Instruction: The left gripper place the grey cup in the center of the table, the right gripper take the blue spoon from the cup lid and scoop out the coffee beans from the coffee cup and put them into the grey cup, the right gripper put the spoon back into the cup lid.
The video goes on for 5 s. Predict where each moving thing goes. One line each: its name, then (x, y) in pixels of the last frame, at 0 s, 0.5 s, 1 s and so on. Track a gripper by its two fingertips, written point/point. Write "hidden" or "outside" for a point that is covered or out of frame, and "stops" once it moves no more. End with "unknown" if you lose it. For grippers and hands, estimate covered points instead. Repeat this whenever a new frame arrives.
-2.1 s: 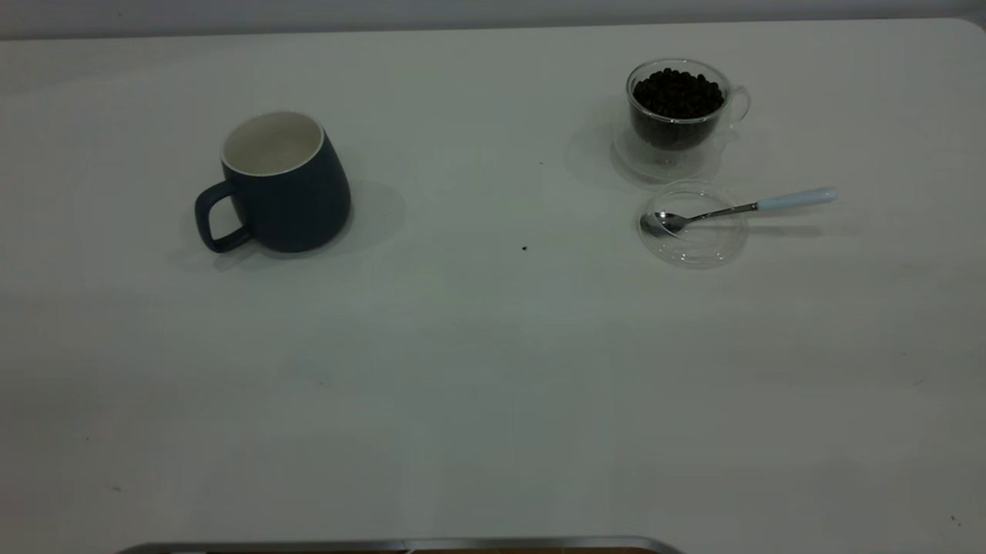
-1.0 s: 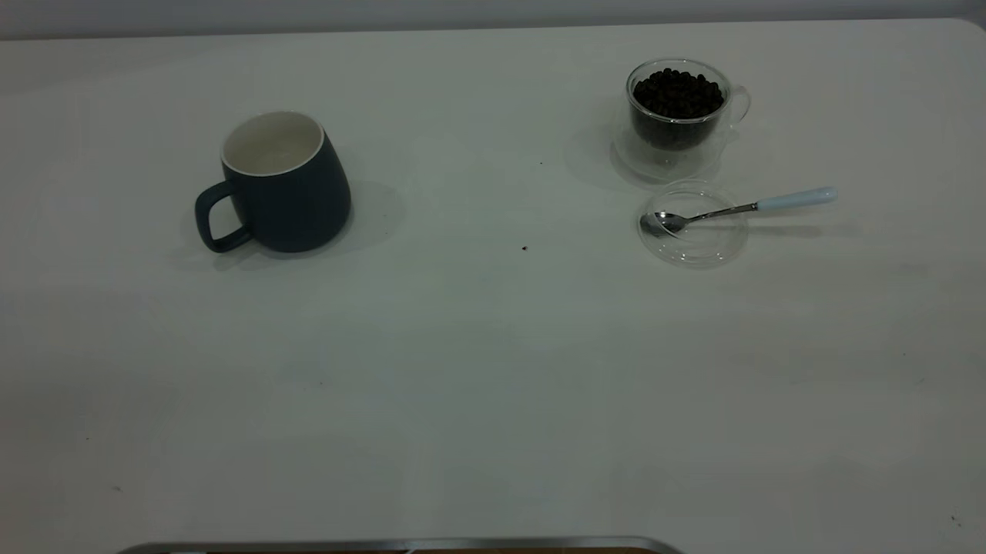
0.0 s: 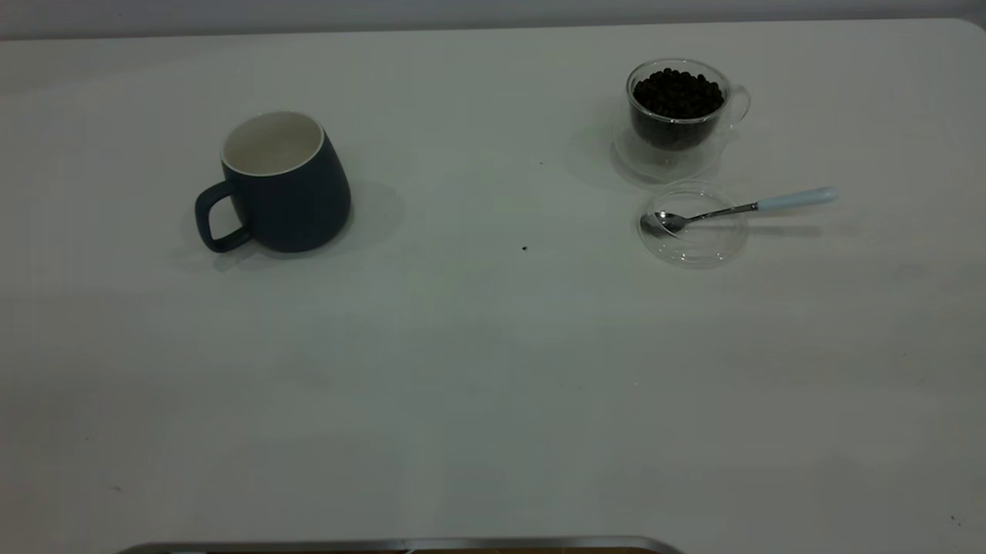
dark grey mug: (282, 182) (282, 182) (282, 182) (282, 182) (282, 182) (282, 182) (282, 182) (286, 182) (293, 182) (305, 180) (365, 165)
robot's left gripper: outside outside outside outside outside outside (104, 150)/(129, 189) (156, 111)/(174, 157) (225, 135)/(226, 180) (242, 162)/(243, 205) (306, 157)/(308, 198)

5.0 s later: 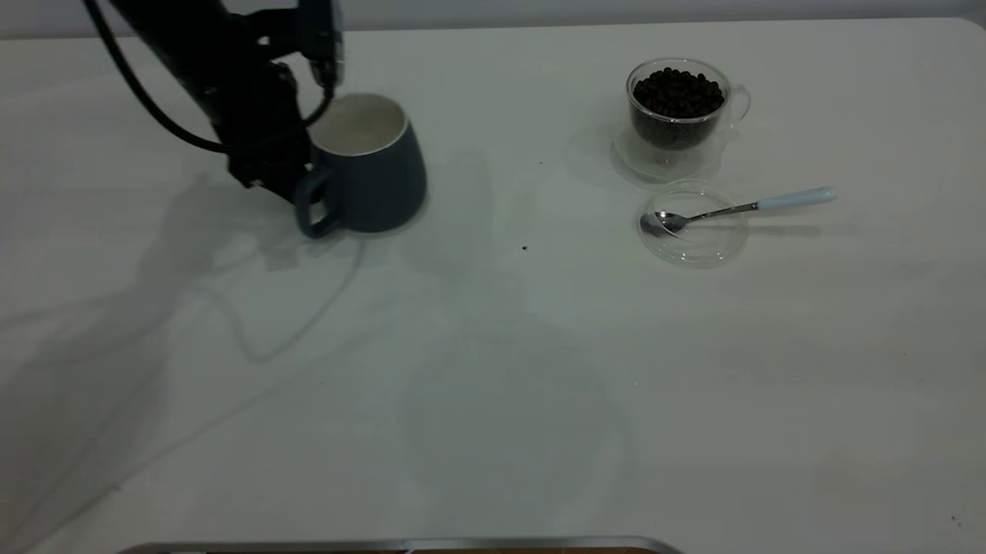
dark grey mug: (365, 165) (402, 166) (439, 167) (459, 168) stops
robot's left gripper: (306, 157)/(308, 198) (376, 167)/(378, 208) (399, 176)/(401, 218) (400, 188)/(399, 229) (334, 145)/(337, 182) outside outside outside outside outside outside

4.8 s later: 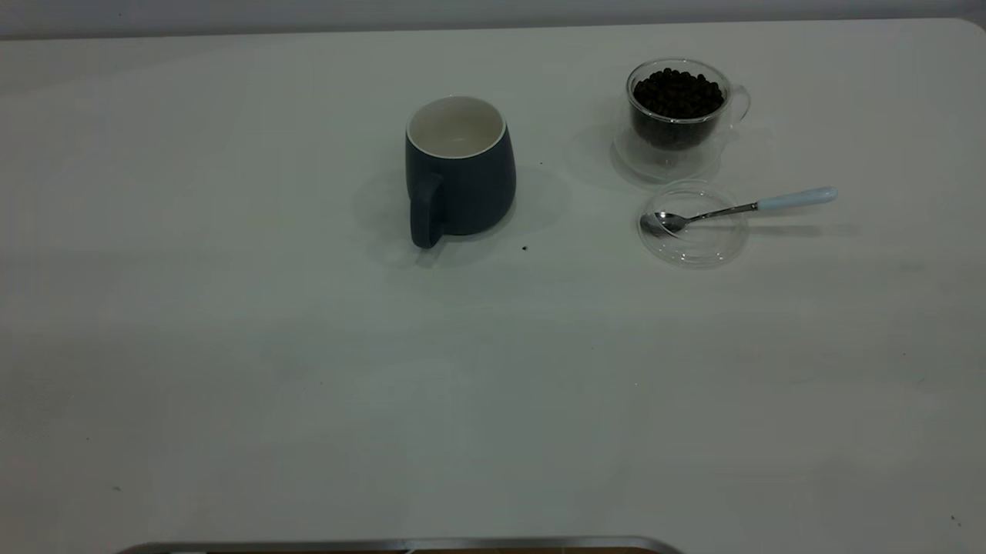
robot's right gripper: outside outside outside outside outside outside outside (875, 89)/(937, 108) (830, 156)/(877, 173) (828, 174)/(865, 197) (812, 186)/(844, 210)

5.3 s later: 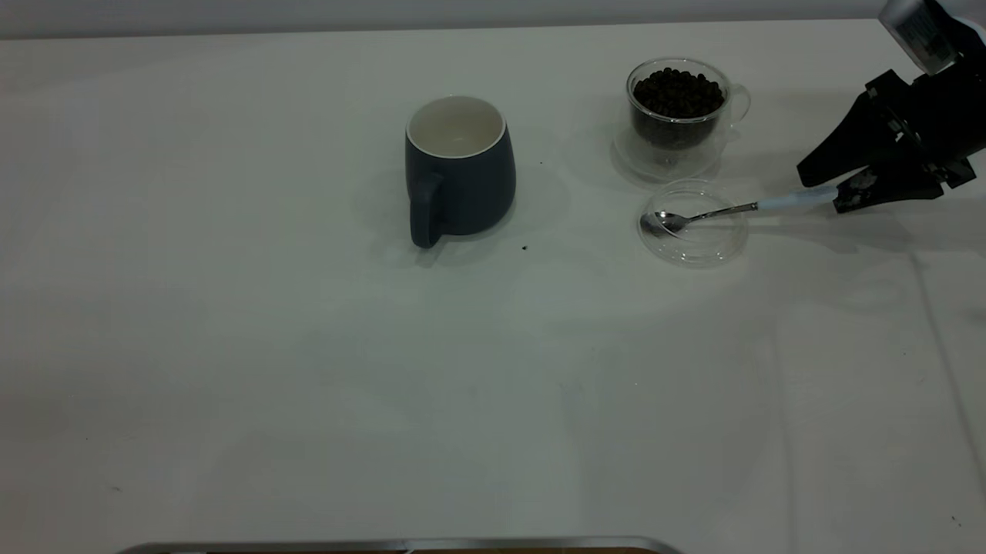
glass cup of coffee beans: (679, 114) (679, 114) (679, 114) (679, 114) (679, 114) (679, 114) (679, 114) (682, 113) (688, 112) (694, 111) (699, 112)
blue-handled spoon: (739, 209) (739, 209) (739, 209) (738, 209) (734, 206) (741, 157) (746, 74) (734, 54) (741, 71) (747, 89) (747, 97)
robot's right gripper: (803, 185)/(834, 211) (798, 181)/(829, 207) (772, 193)/(802, 223) (762, 196)/(788, 226) (768, 207)/(777, 219) (783, 181)/(786, 186) (799, 28)/(802, 36) (769, 71)/(773, 79) (781, 74)/(785, 82) (785, 83)/(789, 92) (779, 97)/(784, 106)

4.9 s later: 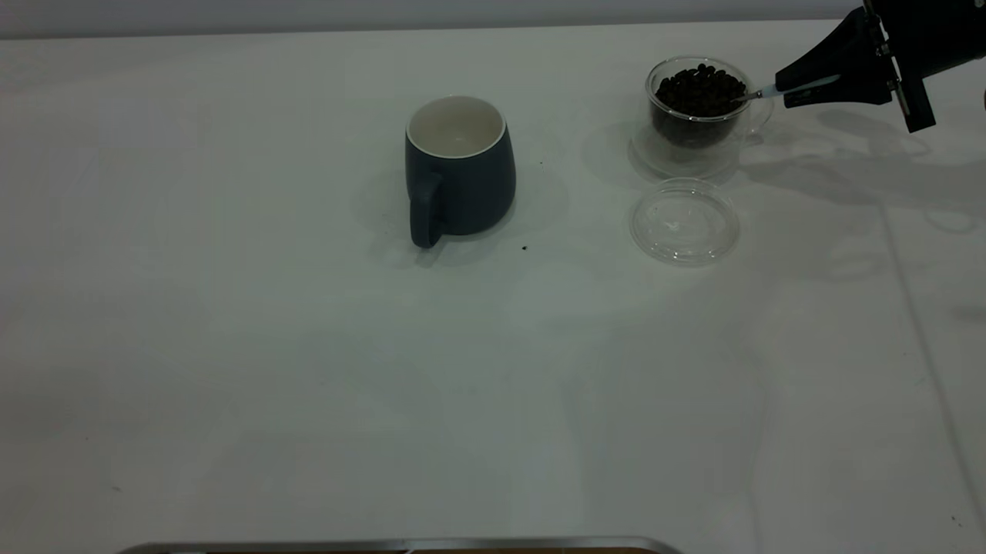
blue-handled spoon: (747, 97) (746, 97) (750, 89) (759, 81) (771, 58) (775, 56) (770, 47) (752, 36) (694, 30) (605, 38) (523, 50)
robot's right gripper: (780, 97)/(784, 106) (778, 96)/(782, 105) (784, 89)/(787, 98) (791, 80)/(794, 89) (804, 56)/(807, 66) (810, 56)/(813, 66) (807, 44)/(810, 54) (801, 38)/(803, 48) (744, 25)/(747, 36) (652, 32)/(655, 42) (554, 41)/(558, 52)

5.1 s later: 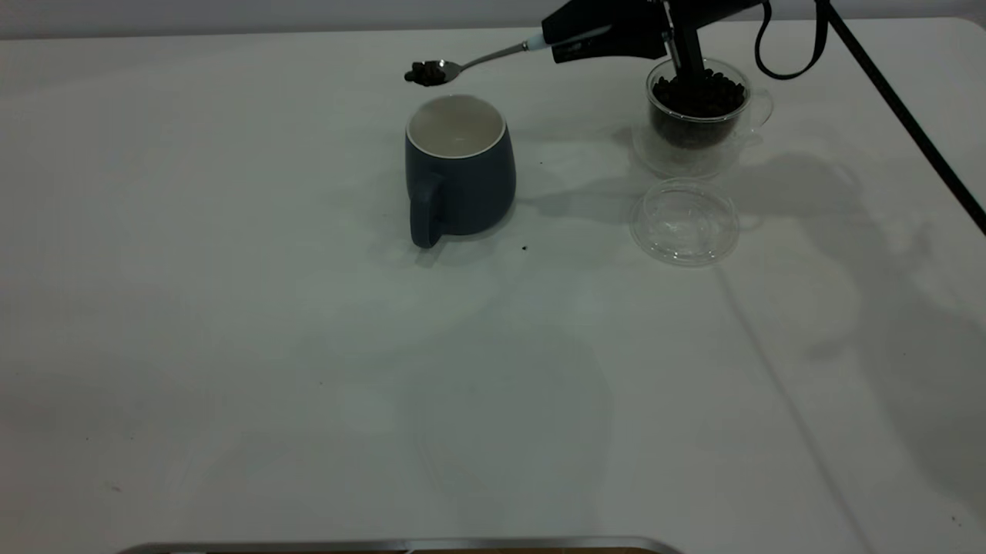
clear cup lid: (684, 220) (684, 220) (684, 220) (684, 220) (684, 220) (700, 221) (772, 226) (804, 226) (804, 226) (800, 224) (784, 217)
blue-handled spoon: (510, 52) (519, 70) (542, 49) (582, 30) (697, 94) (738, 167) (742, 179) (790, 125) (892, 163) (883, 188) (841, 180)
robot's right gripper: (552, 44)/(557, 55) (557, 66)/(562, 74) (581, 57)/(585, 60) outside (799, 10)/(804, 15) (773, 171)/(780, 177) (771, 194)/(777, 200) (849, 104)/(854, 112) (951, 150)/(956, 158) (933, 189)/(939, 196) (863, 185)/(868, 192)

